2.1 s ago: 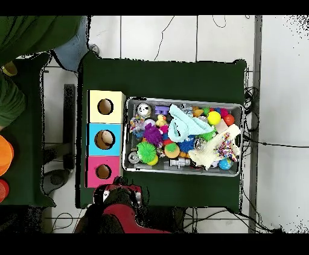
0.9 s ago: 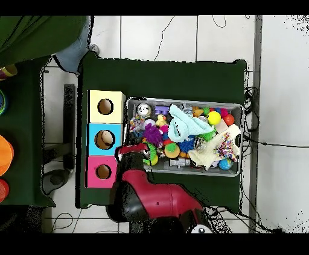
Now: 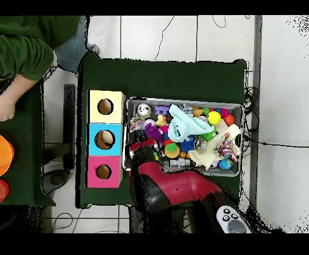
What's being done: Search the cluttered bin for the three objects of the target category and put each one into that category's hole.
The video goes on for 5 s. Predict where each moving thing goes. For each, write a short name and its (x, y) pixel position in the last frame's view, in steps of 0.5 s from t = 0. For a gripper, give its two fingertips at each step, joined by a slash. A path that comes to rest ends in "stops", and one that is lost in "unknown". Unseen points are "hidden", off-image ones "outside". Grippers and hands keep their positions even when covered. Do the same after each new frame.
gripper: (139, 130)/(139, 130) (146, 128)/(146, 128) (145, 125)/(156, 121) (139, 121)/(149, 117) (141, 120)/(151, 117) (155, 120)/(165, 118) (151, 120)/(161, 118) (145, 118)/(154, 117) (148, 118)/(158, 118) (145, 110)/(154, 110) (135, 106)/(144, 108)

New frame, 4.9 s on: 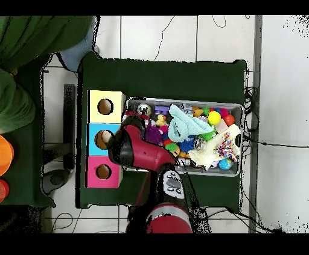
gripper: (137, 106)/(146, 108) (130, 107)/(140, 109) (143, 108)/(151, 111) (147, 110)/(156, 113) (140, 110)/(149, 114) (141, 110)/(149, 114) (142, 110)/(150, 114) (141, 112)/(149, 116) (139, 115)/(147, 119) (139, 116)/(147, 120) (136, 116)/(144, 121)

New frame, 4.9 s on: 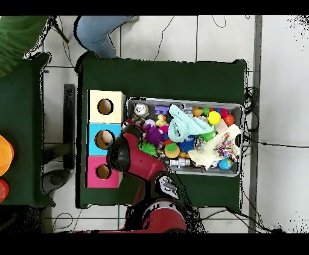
gripper: (136, 116)/(144, 121) (136, 117)/(144, 122) (136, 118)/(144, 123) (136, 116)/(144, 121) (141, 119)/(141, 119) (141, 119)/(141, 119) (137, 116)/(145, 121) (137, 116)/(145, 121) (137, 115)/(144, 120) (142, 118)/(142, 118) (144, 118)/(144, 118)

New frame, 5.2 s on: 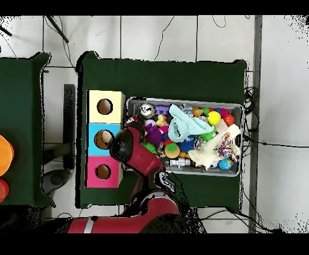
multicolored plush toy: (137, 124) (136, 124) (135, 125) (135, 125) (135, 125) (135, 123) (136, 114) (123, 113) (96, 119) (74, 122) (79, 116)
gripper: (143, 117)/(144, 118) (138, 117)/(145, 123) (137, 122)/(143, 129) (138, 123)/(141, 126) (140, 124)/(140, 124) (138, 121)/(138, 121) (140, 109)/(140, 109) (130, 109)/(130, 109) (93, 120)/(93, 120) (73, 118)/(73, 118) (84, 112)/(84, 112)

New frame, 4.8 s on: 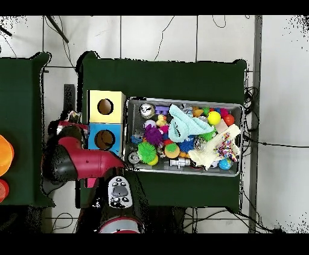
multicolored plush toy: (74, 118) (86, 112) (92, 111) (99, 114) (103, 112) (106, 110) (106, 110) (103, 107) (103, 107) (106, 108) (106, 108)
gripper: (77, 116)/(77, 116) (89, 110)/(89, 110) (94, 109)/(94, 109) (101, 112)/(101, 112) (106, 111)/(106, 111) (109, 109)/(109, 109) (110, 107)/(112, 107) (103, 104)/(113, 107) (103, 104)/(113, 107) (112, 106)/(112, 106) (113, 106)/(113, 106)

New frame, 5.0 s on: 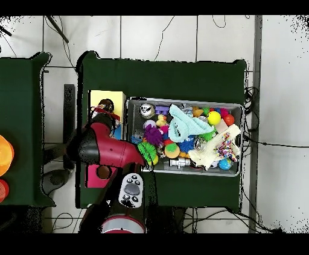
gripper: (113, 106)/(113, 106) (113, 105)/(113, 105) (116, 99)/(116, 99) (114, 97)/(116, 98) (112, 97)/(117, 99) (112, 97)/(117, 99) (112, 97)/(117, 100) (115, 99)/(116, 100) (116, 101)/(116, 101) (113, 100)/(117, 101) (110, 99)/(117, 102)

